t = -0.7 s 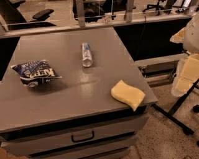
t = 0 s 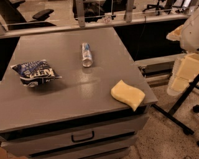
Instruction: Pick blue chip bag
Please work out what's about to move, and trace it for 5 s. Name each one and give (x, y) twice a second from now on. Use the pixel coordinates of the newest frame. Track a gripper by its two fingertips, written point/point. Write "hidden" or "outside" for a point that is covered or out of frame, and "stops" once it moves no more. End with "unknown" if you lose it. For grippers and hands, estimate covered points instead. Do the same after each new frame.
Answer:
blue chip bag: (36, 73) (36, 73) (36, 73) (36, 73) (36, 73) (36, 73) (36, 73) (36, 73) (36, 73) (36, 72) (36, 68)
robot gripper: (170, 93)/(167, 37) (141, 97)/(139, 37) (112, 101)/(110, 38) (111, 98)/(111, 34) (97, 99)/(98, 40) (80, 97)/(82, 45) (65, 93)/(70, 43) (53, 90)/(60, 42) (44, 88)/(53, 48) (41, 79)/(46, 60) (41, 71)/(44, 64)

